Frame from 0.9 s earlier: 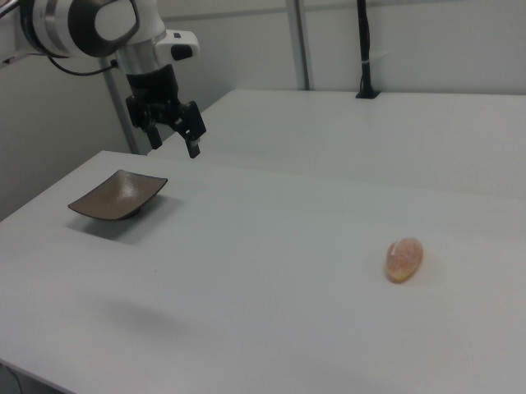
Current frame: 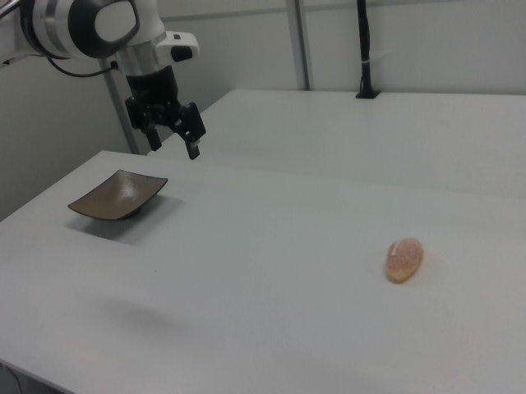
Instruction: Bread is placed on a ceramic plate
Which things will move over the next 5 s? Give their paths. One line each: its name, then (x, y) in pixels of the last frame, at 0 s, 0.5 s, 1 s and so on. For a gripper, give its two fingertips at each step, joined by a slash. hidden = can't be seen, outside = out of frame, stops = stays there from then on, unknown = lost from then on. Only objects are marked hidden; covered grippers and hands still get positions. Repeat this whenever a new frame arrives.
oval bread roll: (404, 260) (404, 260) (404, 260) (404, 260) (404, 260) (405, 260) (403, 256) (376, 207) (310, 174) (213, 154) (154, 152)
gripper: (196, 158)/(161, 150) (221, 152)/(187, 143) (302, 147)/(269, 136) (380, 196)/(347, 182) (416, 237)/(382, 223) (424, 263)/(391, 248) (422, 263)/(397, 252) (408, 220)/(393, 214) (311, 161)/(296, 156) (211, 148)/(195, 144) (144, 147)/(129, 142)

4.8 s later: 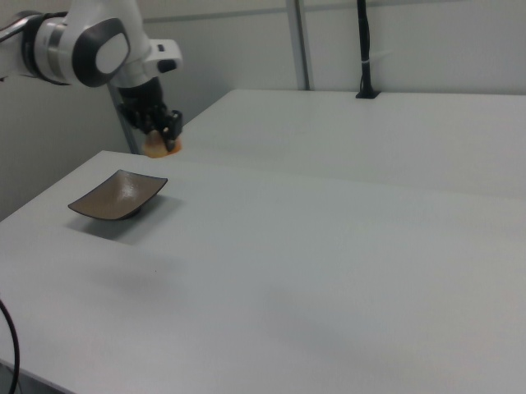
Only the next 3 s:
oval bread roll: (162, 144) (145, 161) (129, 178) (116, 192) (117, 194) (117, 197) (118, 199)
gripper: (172, 150)/(157, 145) (130, 148)/(117, 144) (123, 175)/(112, 172) (123, 197)/(112, 194) (127, 197)/(105, 190) (136, 150)/(114, 141) (140, 122)/(123, 107)

